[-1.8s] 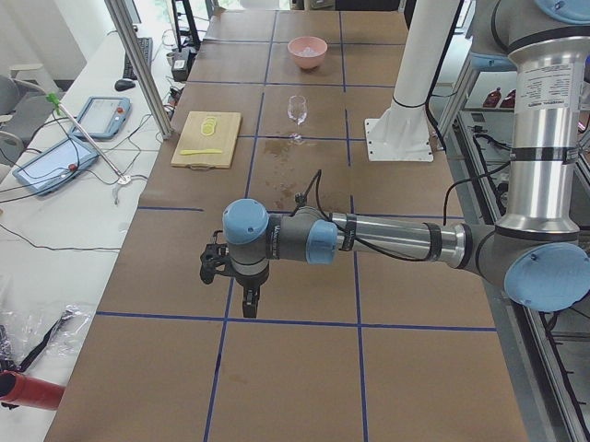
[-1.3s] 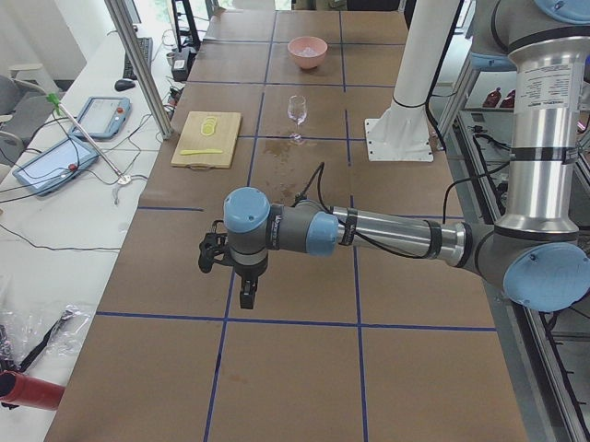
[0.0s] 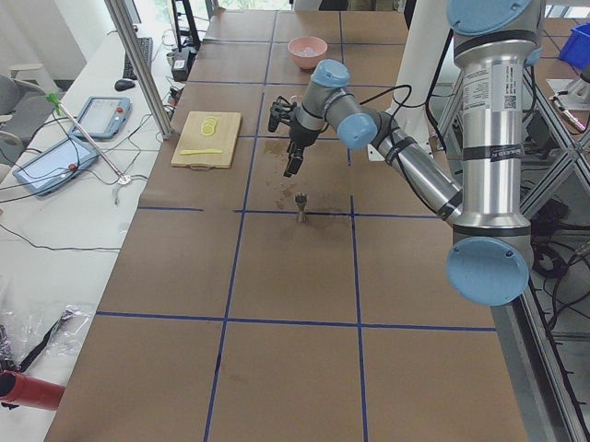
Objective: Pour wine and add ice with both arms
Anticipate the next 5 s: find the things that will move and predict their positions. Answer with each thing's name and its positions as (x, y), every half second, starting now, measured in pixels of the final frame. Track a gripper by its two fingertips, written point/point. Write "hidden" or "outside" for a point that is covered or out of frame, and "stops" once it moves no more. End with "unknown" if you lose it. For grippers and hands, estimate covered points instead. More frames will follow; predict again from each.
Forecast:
robot's left gripper: (286, 176)/(289, 155) (312, 177)/(311, 156) (329, 187)/(327, 168) (328, 204)/(325, 185) (321, 211)/(318, 194) (315, 211)/(313, 194) (310, 217)/(307, 199) (302, 215)/(299, 198) (299, 216)/(296, 198) (297, 217)/(294, 202) (296, 217)/(294, 205)
robot's right gripper: (291, 5)/outside (291, 5)/outside (290, 4)/outside (292, 11)/(295, 5) (293, 16)/(295, 10) stops

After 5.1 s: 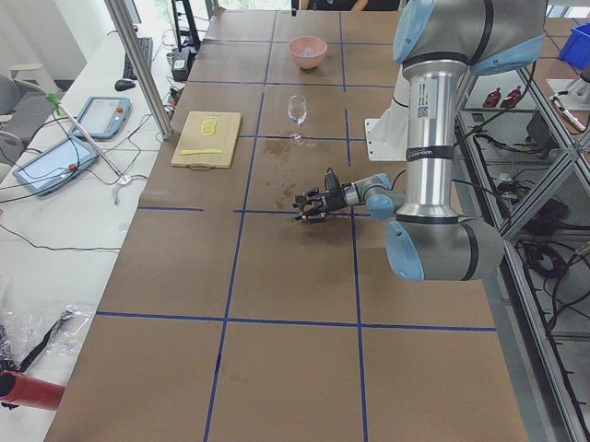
steel jigger: (301, 207) (301, 208) (301, 204) (299, 195) (290, 176) (281, 156) (276, 144) (273, 135) (274, 126) (276, 120) (280, 114)
robot's left gripper: (296, 218)/(294, 206) (294, 216)/(293, 210) (294, 213)/(293, 209) (293, 203)/(292, 198) (280, 187)/(279, 183) (271, 159)/(271, 154) (267, 153)/(267, 149) (264, 141)/(265, 137) (267, 132)/(268, 129) (267, 121)/(269, 118) (271, 113)/(273, 111)

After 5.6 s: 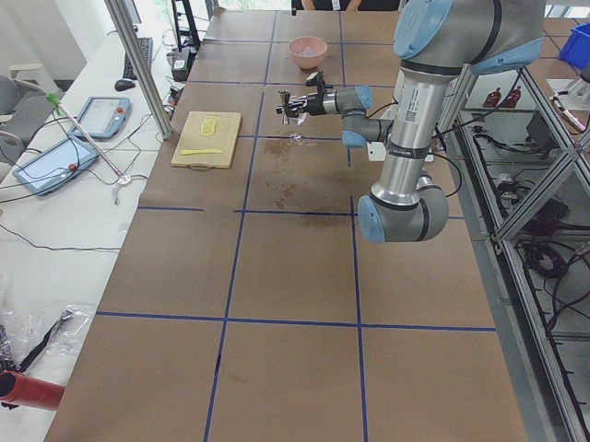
robot's left gripper: (278, 111)/(279, 110) (284, 110)/(286, 109) (286, 109)/(288, 108) (286, 109)/(289, 108) (284, 106)/(286, 106) (283, 105)/(285, 106) (282, 103)/(285, 104) (283, 102)/(285, 104) (283, 100)/(285, 102) stops

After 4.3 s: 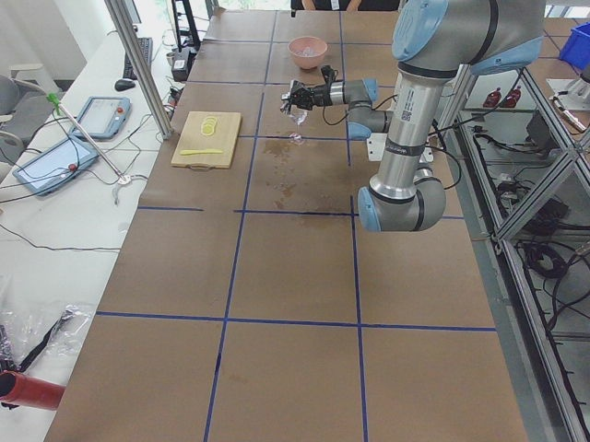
steel jigger: (289, 99) (289, 98) (289, 97) (289, 97) (291, 97) (293, 98) (295, 98) (296, 95) (296, 92) (295, 102) (293, 113)
robot's left gripper: (282, 99)/(284, 102) (282, 97)/(284, 101) (282, 97)/(283, 101) (282, 96)/(284, 100) (285, 96)/(287, 99) (287, 95)/(289, 96) (287, 100)/(289, 100) (287, 98)/(289, 96) (287, 94)/(288, 92) (286, 101)/(287, 98) (286, 117)/(287, 113)
robot's right gripper: (293, 18)/(295, 12) (293, 18)/(295, 12) (293, 18)/(295, 12) (293, 18)/(295, 12) (293, 18)/(295, 12) (293, 17)/(295, 11) (293, 17)/(294, 10) (293, 21)/(295, 13) (298, 31)/(299, 23) (302, 39)/(302, 30) (303, 45)/(303, 36)

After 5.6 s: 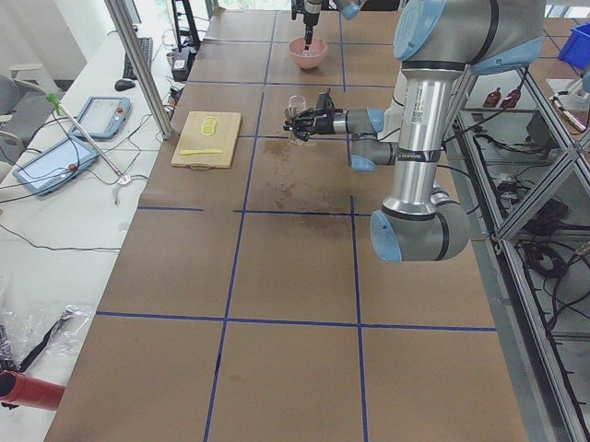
steel jigger: (291, 125) (290, 133) (289, 136) (289, 140) (289, 143) (290, 149) (289, 165) (287, 179) (286, 191) (287, 199) (290, 201)
robot's left gripper: (284, 128)/(286, 124) (284, 137)/(285, 133) (283, 140)/(284, 136) (283, 145)/(285, 141) (283, 148)/(285, 144) (285, 153)/(286, 149) (285, 171)/(286, 166) (281, 184)/(281, 179) (279, 198)/(279, 193) (280, 204)/(280, 200) (286, 206)/(286, 202)

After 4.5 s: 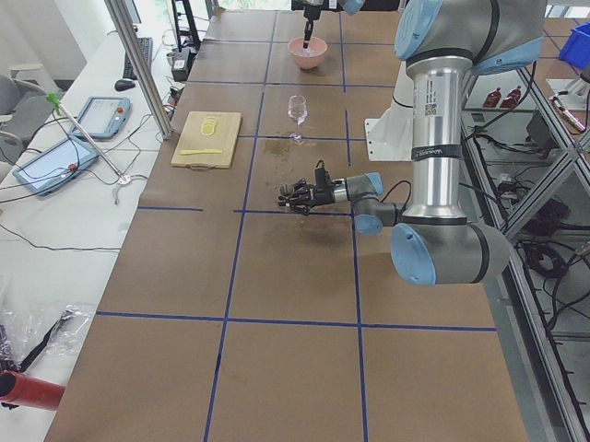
steel jigger: (287, 199) (290, 201) (293, 203) (295, 205) stops
robot's left gripper: (280, 204)/(279, 199) (285, 206)/(285, 202) (287, 207)/(287, 202) (289, 210)/(288, 206) (289, 212)/(289, 207) (289, 213)/(289, 206) (289, 213)/(289, 204) (293, 217)/(293, 197) (299, 217)/(300, 198) (311, 214)/(312, 195) (328, 208)/(329, 190)
robot's right gripper: (305, 49)/(305, 48) (302, 52)/(303, 51) (300, 49)/(300, 49) (299, 43)/(299, 43) (297, 42)/(297, 42) (296, 42)/(296, 42) (295, 42)/(295, 42) (294, 44)/(295, 44) (294, 45)/(295, 45) (292, 48)/(292, 48) (287, 52)/(287, 52)

